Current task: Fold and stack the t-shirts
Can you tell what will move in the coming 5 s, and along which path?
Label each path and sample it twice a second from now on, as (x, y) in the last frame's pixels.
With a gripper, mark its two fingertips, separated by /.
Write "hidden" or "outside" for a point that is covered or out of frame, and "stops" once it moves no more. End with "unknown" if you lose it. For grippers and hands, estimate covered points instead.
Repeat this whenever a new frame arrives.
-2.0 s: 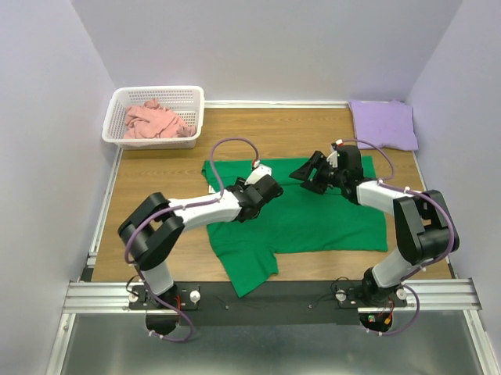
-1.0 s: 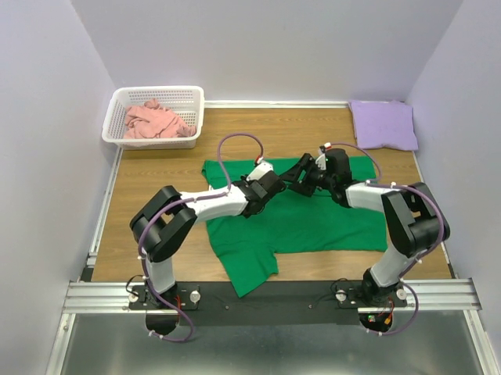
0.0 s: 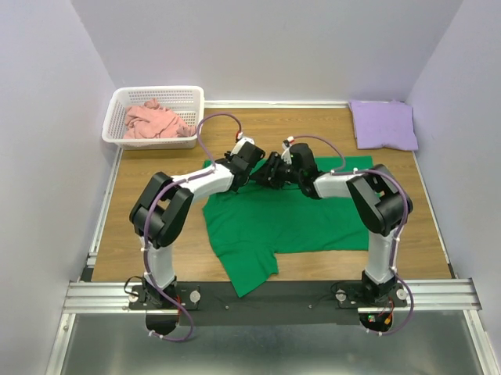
robot's left gripper: (223, 175)/(229, 177) (198, 168)/(219, 166) (187, 182)/(207, 178) (191, 187)/(211, 183) (188, 183)/(209, 179) (189, 182)/(209, 177) (189, 181)/(209, 177) (189, 181)/(209, 177) (190, 181)/(210, 177) (193, 184)/(213, 180) (205, 195)/(224, 191)
robot's right gripper: (249, 178)/(256, 182) (242, 192)/(250, 191) (242, 187)/(247, 187) (239, 180)/(244, 178) (237, 184)/(243, 182) (239, 192)/(245, 189) (237, 190)/(245, 186) (243, 186)/(243, 186) (246, 186)/(246, 186) (251, 186)/(253, 184) (257, 193)/(265, 187)

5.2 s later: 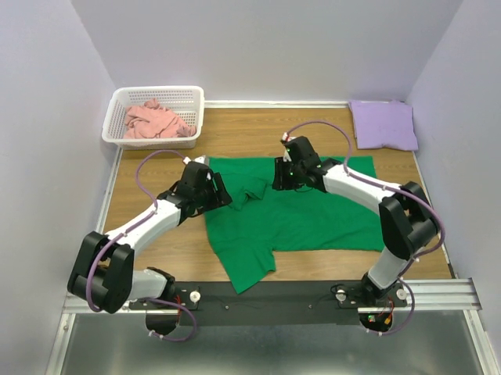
robot's left gripper: (215, 205)/(232, 199) (230, 209)/(239, 203) (232, 209)/(240, 203) (234, 207)/(241, 202) (236, 206)/(240, 203) (239, 202)/(239, 202) (237, 203)/(237, 203) (235, 202)/(235, 202) (234, 203)/(234, 203) (238, 211)/(238, 211) (233, 209)/(233, 209)
robot's right gripper: (271, 187)/(280, 186) (262, 185)/(270, 186) (258, 184)/(266, 186) (257, 188)/(265, 190) (257, 190)/(264, 191) (258, 195)/(265, 197) (256, 195)/(261, 196) (260, 196)/(260, 196) (269, 197)/(269, 197) (270, 198)/(270, 198) (271, 192)/(271, 192)

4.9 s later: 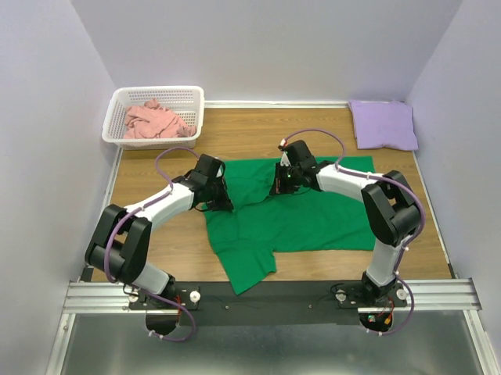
green t-shirt: (290, 212) (290, 212) (290, 212) (290, 212) (290, 212) (292, 207) (294, 201) stops
robot's left gripper: (233, 208)/(233, 208) (234, 213)/(234, 213) (234, 212)/(234, 212) (233, 218)/(236, 217) (213, 179)/(227, 174) (208, 173)/(216, 170) (206, 160)/(216, 157) (207, 181)/(229, 175) (205, 227)/(220, 224) (210, 230)/(223, 228) (220, 226)/(220, 226)
robot's right gripper: (270, 193)/(270, 193) (274, 196)/(274, 196) (275, 189)/(276, 189) (275, 195)/(279, 195) (315, 164)/(328, 167) (356, 164)/(365, 170) (362, 154)/(371, 161) (374, 150)/(393, 163) (373, 186)/(392, 199) (371, 190)/(390, 203) (371, 195)/(389, 209)

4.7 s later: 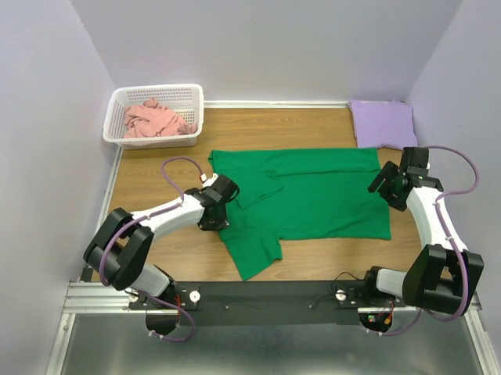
green t-shirt: (294, 201) (294, 201) (294, 200) (294, 199) (294, 199) (294, 199) (294, 199) (293, 198) (291, 194) (290, 188) (290, 186)
robot's left gripper: (213, 229)/(222, 228) (221, 225)/(221, 225) (219, 220)/(219, 220) (217, 220)/(217, 220) (217, 219)/(217, 219) (217, 218)/(217, 218) (217, 218)/(217, 218) (216, 221)/(216, 221) (210, 213)/(210, 213) (208, 204)/(208, 204) (209, 202)/(209, 202)
robot's right gripper: (371, 190)/(390, 204) (373, 204)/(391, 219) (379, 224)/(393, 239) (381, 225)/(391, 237) (379, 234)/(386, 243) (379, 236)/(386, 245) (381, 237)/(384, 241) (385, 233)/(385, 233) (391, 223)/(391, 223) (390, 202)/(390, 202) (384, 187)/(384, 187)

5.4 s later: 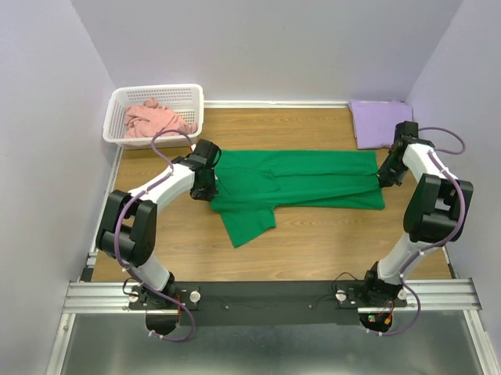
green t-shirt: (290, 185) (290, 184) (290, 184) (290, 184) (291, 183) (293, 181) (295, 178) stops
robot's left gripper: (209, 200)/(209, 200) (211, 194)/(211, 194) (204, 195)/(214, 193) (198, 195)/(218, 189) (219, 231)/(236, 228) (236, 230)/(238, 229) (239, 196)/(239, 196) (240, 163)/(240, 163) (237, 158)/(246, 157) (209, 152)/(227, 148) (202, 175)/(218, 172)
robot's right gripper: (382, 186)/(382, 186) (383, 186)/(383, 186) (379, 184)/(383, 187) (337, 166)/(352, 172) (281, 206)/(292, 210) (271, 217)/(274, 218) (269, 194)/(269, 194) (272, 161)/(272, 161) (276, 158)/(279, 160) (294, 151)/(309, 157) (350, 173)/(364, 183)

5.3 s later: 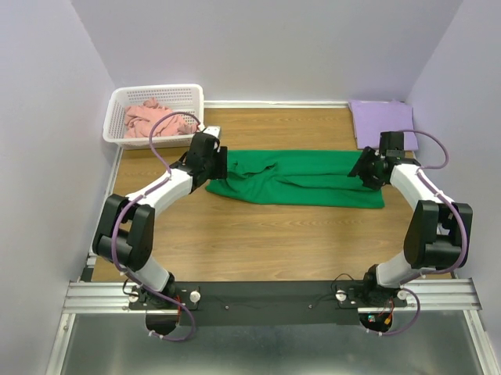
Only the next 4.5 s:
robot's left gripper: (209, 170)/(226, 170) (221, 167)/(236, 171) (226, 170)/(241, 174) (218, 170)/(234, 169) (211, 186)/(221, 183) (216, 190)/(220, 188) (216, 194)/(216, 194) (204, 207)/(204, 207) (196, 204)/(208, 196) (202, 210)/(209, 205)
robot's right gripper: (348, 174)/(363, 184) (345, 175)/(359, 184) (345, 175)/(358, 184) (346, 173)/(360, 182) (349, 179)/(362, 187) (349, 188)/(361, 196) (354, 191)/(360, 196) (357, 192)/(363, 197) (360, 188)/(366, 193) (359, 188)/(367, 193)

